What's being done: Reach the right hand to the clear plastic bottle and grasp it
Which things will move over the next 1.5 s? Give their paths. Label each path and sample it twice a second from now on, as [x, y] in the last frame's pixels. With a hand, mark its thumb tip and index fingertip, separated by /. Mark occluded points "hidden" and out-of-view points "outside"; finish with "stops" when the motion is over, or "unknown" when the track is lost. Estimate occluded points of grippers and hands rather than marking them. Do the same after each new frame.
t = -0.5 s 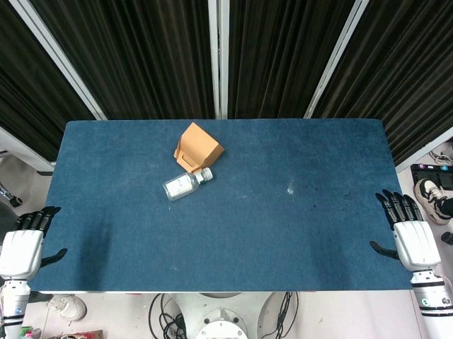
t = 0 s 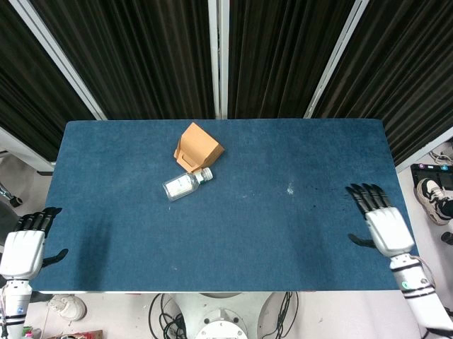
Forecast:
left robot hand: [68, 250]/[62, 208] [64, 254]/[57, 213] [54, 259]/[43, 218] [46, 264]/[29, 223]
right robot hand: [348, 235]/[345, 187] [258, 208]/[230, 172] [208, 200]/[180, 170] [186, 194]/[164, 172]

